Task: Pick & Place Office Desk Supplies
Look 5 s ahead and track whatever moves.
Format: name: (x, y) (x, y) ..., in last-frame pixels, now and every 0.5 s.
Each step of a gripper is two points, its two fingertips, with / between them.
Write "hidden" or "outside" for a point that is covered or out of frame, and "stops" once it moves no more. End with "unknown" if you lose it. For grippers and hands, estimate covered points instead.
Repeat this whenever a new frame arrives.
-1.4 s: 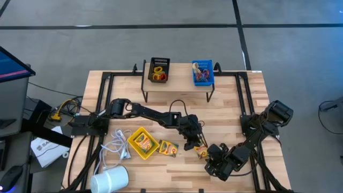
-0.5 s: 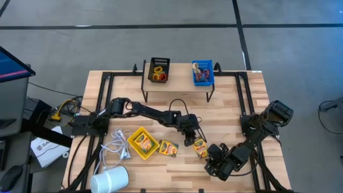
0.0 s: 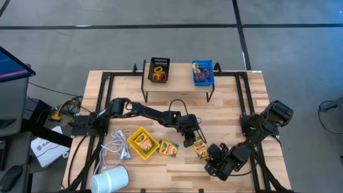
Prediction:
yellow crayon box: (200, 148) (200, 146) (199, 143) (188, 142) (170, 143) (154, 143) (143, 142) (140, 142) (143, 144) (147, 146) (147, 149)
yellow crayon box: (144, 143) (144, 143) (144, 143) hidden hidden hidden hidden (149, 150) stops
robot's left gripper: (195, 138)/(196, 141) (195, 140)/(196, 143) (198, 140)/(198, 140) (191, 130)/(191, 130) (167, 135)/(167, 135) (153, 146)/(153, 146) (145, 146)/(145, 146) (142, 143)/(142, 143) (145, 145)/(145, 145) (150, 148)/(150, 148) (140, 146)/(140, 146)
robot's right gripper: (206, 160)/(208, 156) (206, 160)/(208, 156) (207, 161)/(210, 157) (217, 155)/(219, 151) (220, 152)/(222, 147) stops

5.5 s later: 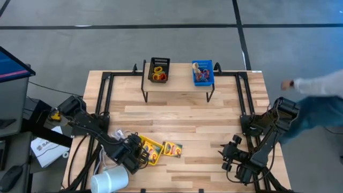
yellow plastic basket: (148, 150) (148, 150) (148, 150) (148, 150) (148, 149) (148, 149) (154, 142) (160, 135) (167, 129) (172, 126) (177, 122)
yellow crayon box: (150, 152) (151, 152) (152, 152) (151, 152) (151, 151) (151, 151) (156, 143) (161, 136) (168, 129) (174, 126) (178, 124)
yellow crayon box: (173, 150) (173, 150) (173, 150) (173, 150) (173, 150) (173, 150) (175, 150) (177, 150) (180, 150) stops
yellow crayon box: (151, 149) (151, 149) (151, 149) (151, 149) (151, 149) (151, 148) (156, 142) (161, 135) (167, 129) (172, 126) (177, 123)
robot's left gripper: (141, 149)/(141, 149) (139, 148)/(142, 150) (139, 142)/(144, 146) (152, 155)/(155, 157) (138, 173)/(139, 175) (140, 160)/(142, 162) (145, 147)/(147, 149) (152, 138)/(154, 141) (161, 133)/(162, 135) (167, 131)/(168, 133) (170, 125)/(172, 127)
robot's right gripper: (218, 151)/(220, 146) (218, 150)/(220, 145) (215, 148)/(217, 143) (200, 147)/(201, 142) (198, 139)/(199, 133) (198, 140)/(200, 135) (199, 141)/(200, 136) stops

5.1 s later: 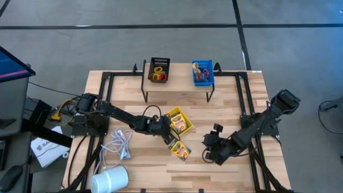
robot's left gripper: (170, 128)/(171, 130) (170, 143)/(172, 146) (168, 142)/(172, 146) (169, 144)/(172, 148) (170, 144)/(173, 148) (171, 144)/(174, 148) (170, 145)/(173, 148) (173, 147)/(175, 149) (175, 149)/(175, 150) (175, 147)/(176, 149) (175, 146)/(177, 148)
robot's right gripper: (202, 142)/(203, 137) (201, 147)/(203, 142) (198, 158)/(199, 153) (193, 158)/(194, 152) (190, 157)/(191, 152) stops

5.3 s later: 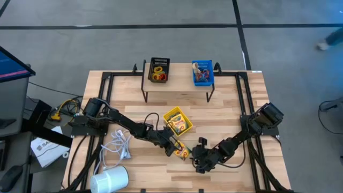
robot's left gripper: (175, 146)/(177, 148) (173, 142)/(175, 144) (169, 140)/(171, 142) (169, 141)/(171, 143) (168, 143)/(170, 146) (168, 144)/(170, 146) (168, 145)/(170, 147) (169, 146)/(171, 148) (168, 146)/(170, 148) stops

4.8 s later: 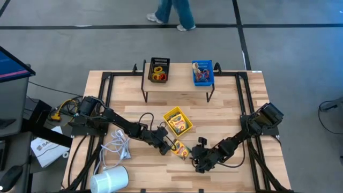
robot's left gripper: (167, 146)/(168, 148) (167, 148)/(167, 148) (169, 146)/(169, 146) (171, 146)/(171, 146) (175, 146)/(175, 146) (177, 143)/(177, 143) (177, 142)/(177, 142) (173, 139)/(173, 140) (176, 142)/(178, 146) (172, 143)/(174, 146) (172, 141)/(174, 144)
robot's right gripper: (190, 158)/(190, 152) (190, 158)/(190, 152) (189, 157)/(190, 152) (197, 151)/(199, 146) stops

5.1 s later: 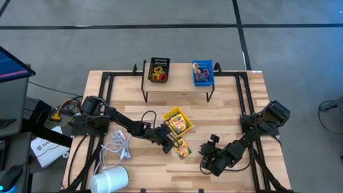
yellow crayon box: (182, 148) (182, 148) (182, 148) (182, 148) (183, 150) (185, 151) (185, 152) stops
robot's left gripper: (172, 141)/(174, 144) (168, 136)/(171, 139) (170, 139)/(172, 142) (170, 140)/(172, 143) (172, 144)/(174, 147) (172, 146)/(174, 148) (172, 147)/(173, 148) (170, 147)/(172, 149) (172, 149)/(174, 152) stops
robot's right gripper: (199, 151)/(200, 146) (199, 151)/(200, 146) (198, 152)/(200, 146) (198, 152)/(200, 146) (198, 152)/(200, 146) (198, 152)/(200, 146) (198, 152)/(200, 146) (198, 152)/(200, 146) (198, 152)/(200, 146) (201, 158)/(203, 152) (197, 165)/(199, 160)

